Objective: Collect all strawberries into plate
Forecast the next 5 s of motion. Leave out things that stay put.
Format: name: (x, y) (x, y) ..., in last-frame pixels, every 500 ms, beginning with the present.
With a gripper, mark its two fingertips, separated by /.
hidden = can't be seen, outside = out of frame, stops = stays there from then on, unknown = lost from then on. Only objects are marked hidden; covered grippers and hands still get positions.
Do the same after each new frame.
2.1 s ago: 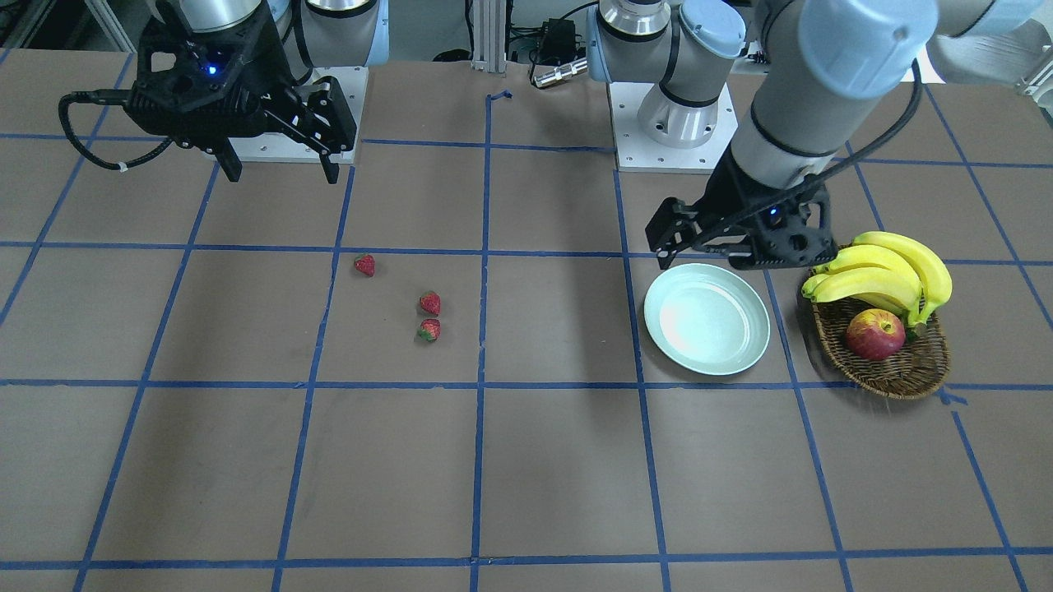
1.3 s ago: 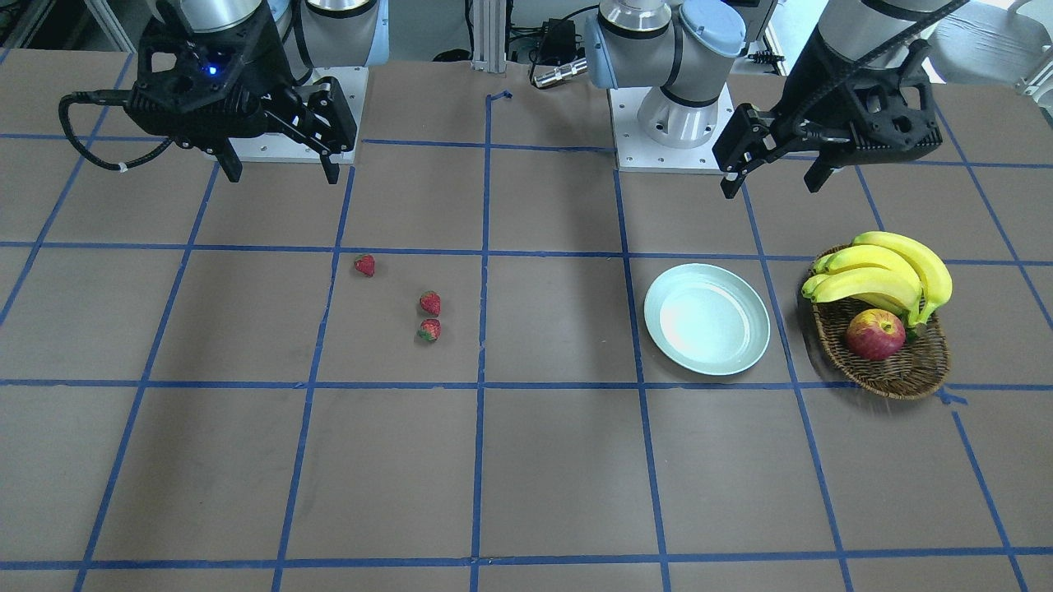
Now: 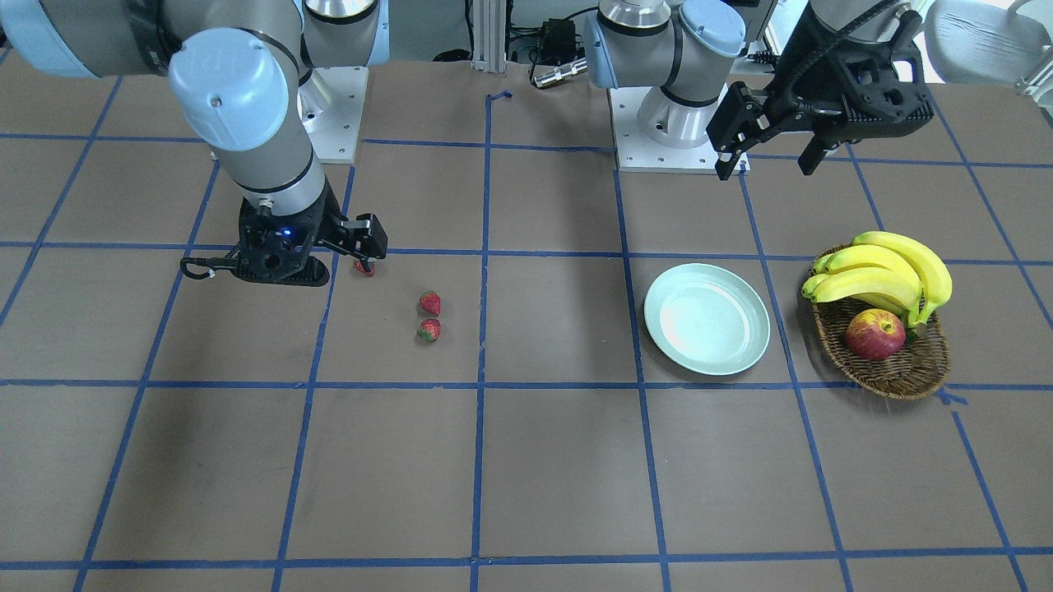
red strawberry: (365, 265) (365, 265) (365, 265) (365, 265) hidden hidden hidden hidden hidden hidden (546, 326)
robot's right gripper: (367, 264)/(298, 260) (380, 273)/(322, 270) (388, 266)/(336, 265) (381, 270)/(345, 269) (369, 276)/(352, 276) (406, 281)/(388, 279) (506, 312)/(488, 309) (550, 328)/(533, 324) (555, 328)/(528, 322) (540, 314)/(483, 305) (470, 311)/(417, 300)

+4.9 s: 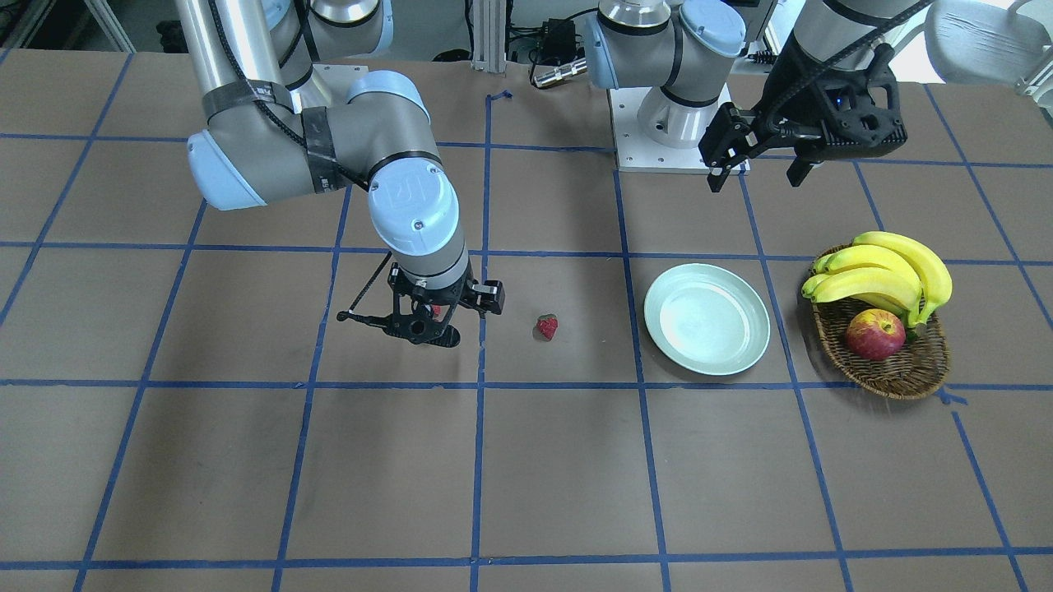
red strawberry: hidden hidden hidden (438, 335) (463, 337) (509, 338) (515, 340) stops
robot's right gripper: (484, 310)/(429, 299) (462, 319)/(412, 308) (459, 330)/(417, 320) (448, 330)/(429, 325) (474, 326)/(455, 321) (527, 333)/(509, 328) (529, 341)/(505, 333) (516, 332)/(462, 318) (462, 310)/(410, 297) (450, 306)/(407, 297) (447, 309)/(428, 307)

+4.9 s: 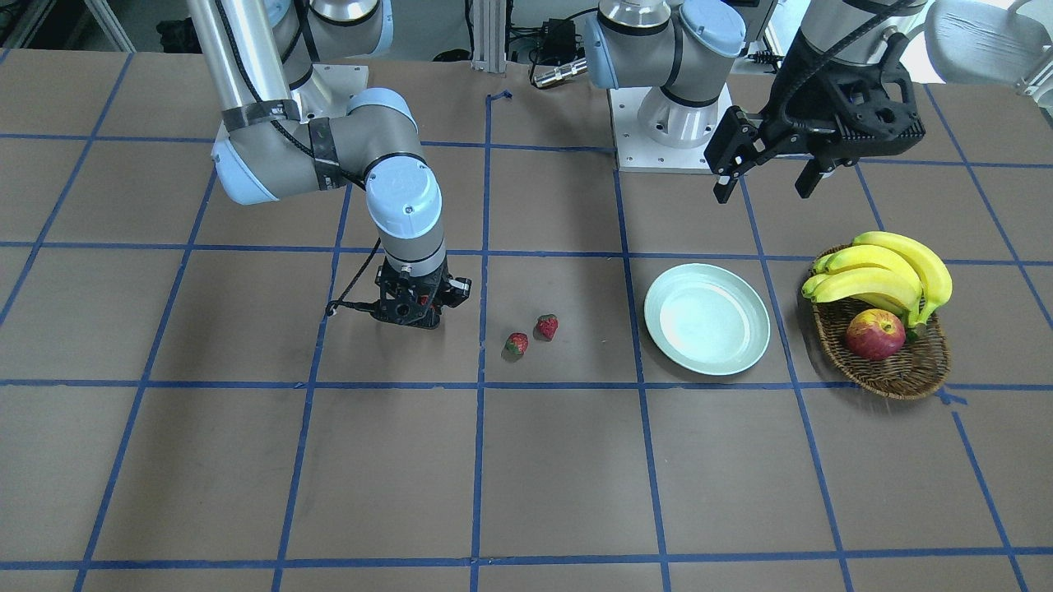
red strawberry: (517, 344) (517, 344) (517, 344) (517, 344) (517, 344) (517, 344) (517, 344) (517, 344) (517, 344) (509, 353) (499, 367)
robot's left gripper: (795, 194)/(721, 200) (790, 197)/(716, 203) (788, 190)/(715, 196) (783, 194)/(711, 200) (771, 201)/(699, 206) (729, 223)/(659, 223) (666, 282)/(606, 289) (609, 298)/(554, 310) (579, 310)/(529, 327) (567, 313)/(523, 329) (557, 313)/(531, 322)
robot's right gripper: (441, 307)/(421, 304) (501, 301)/(482, 299) (536, 300)/(517, 298) (551, 301)/(499, 296) (466, 283)/(402, 277) (345, 239)/(262, 232) (327, 216)/(236, 209) (328, 213)/(236, 210) stops

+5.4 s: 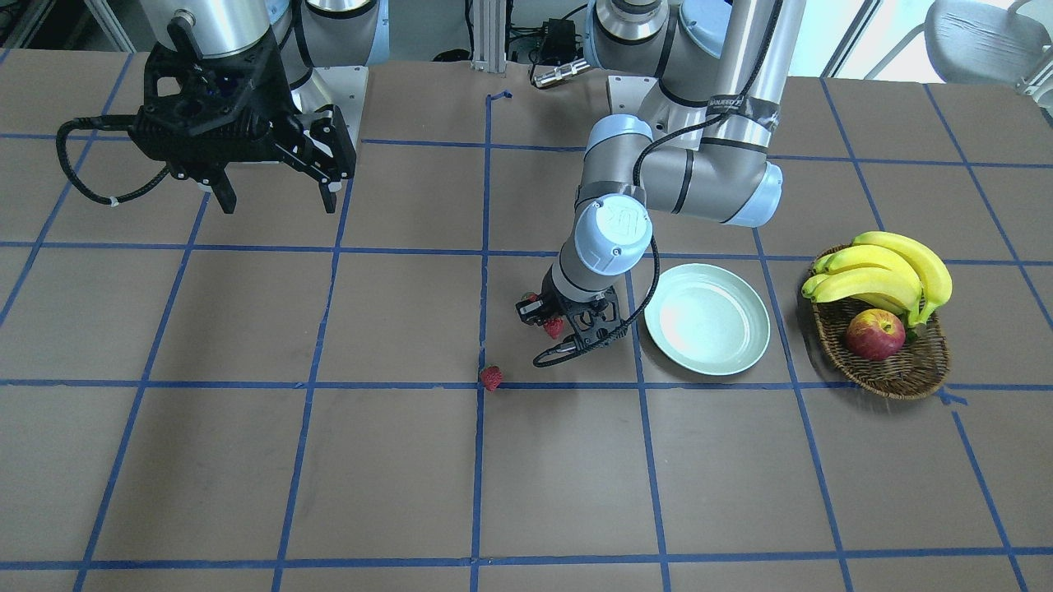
red strawberry: (553, 326) hidden hidden hidden (723, 322) (724, 322) (726, 322) (727, 322) (727, 322) (727, 322) hidden
robot's left gripper: (555, 315)/(539, 321) (611, 317)/(594, 323) (698, 320)/(681, 324) (729, 315)/(704, 320) (722, 321)/(664, 330) (632, 333)/(570, 332) (561, 369)/(502, 363) (525, 385)/(469, 380) (499, 387)/(475, 385) (514, 386)/(493, 383) (639, 368)/(618, 368)

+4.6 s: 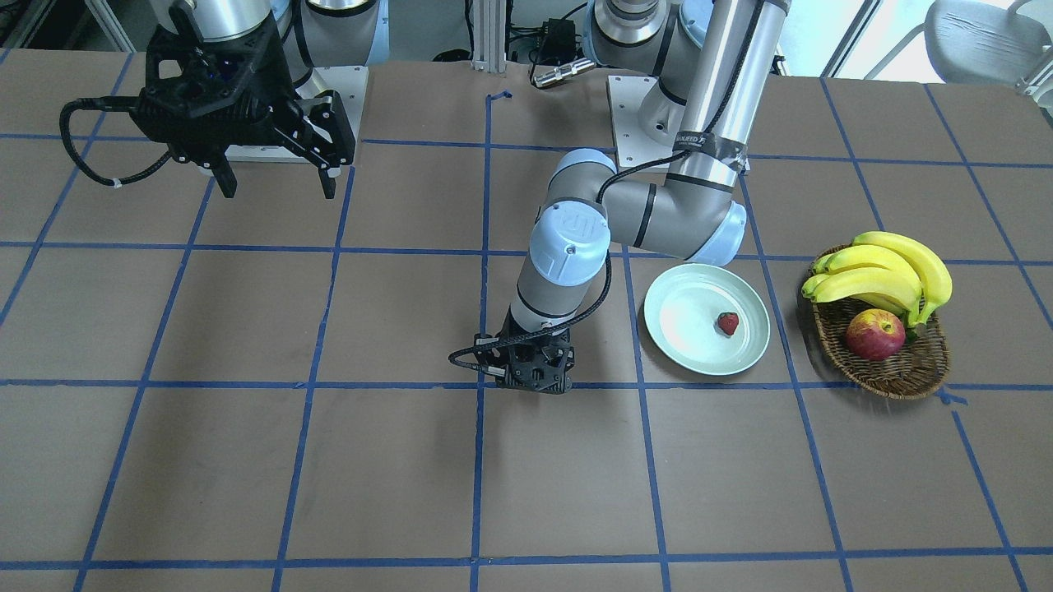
robot's left gripper: (525, 385)/(504, 383) (662, 364)/(642, 364) (729, 341)/(708, 342) (737, 330)/(700, 331) (707, 322)/(648, 322) (614, 305)/(559, 316) (569, 297)/(520, 317) (556, 305)/(511, 324) (543, 304)/(511, 319) (533, 306)/(518, 313) (572, 319)/(555, 326)

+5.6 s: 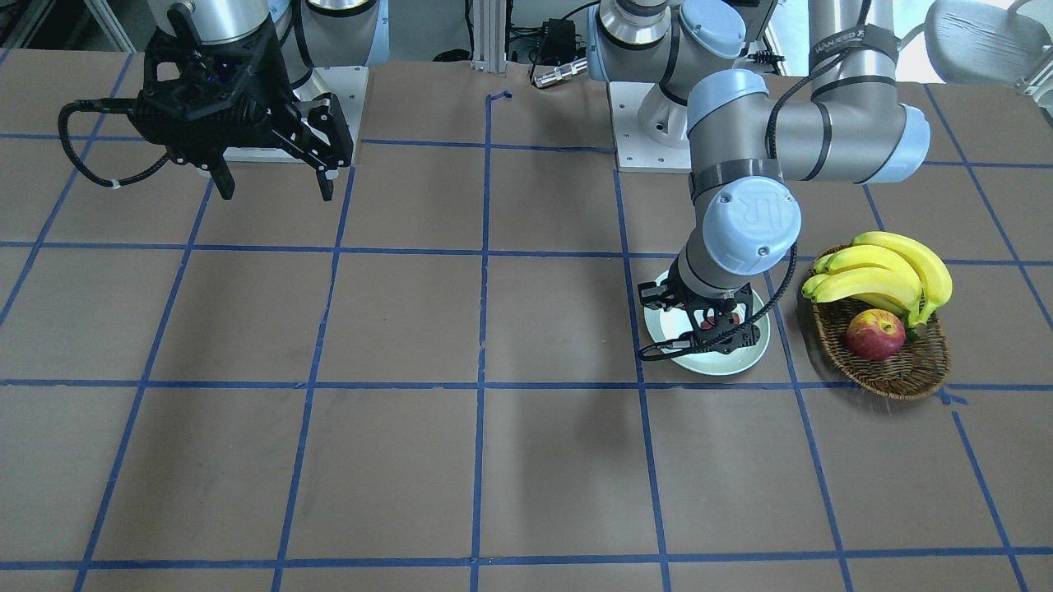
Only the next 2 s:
red strawberry: (711, 326) (711, 326) (718, 333) (726, 343) (734, 352)
red strawberry: hidden (696, 327) (688, 320) (679, 312) (670, 304)
robot's left gripper: (687, 302)/(667, 305) (719, 303)/(698, 305) (750, 300)/(688, 303) (744, 282)/(676, 283) (764, 235)/(691, 233)

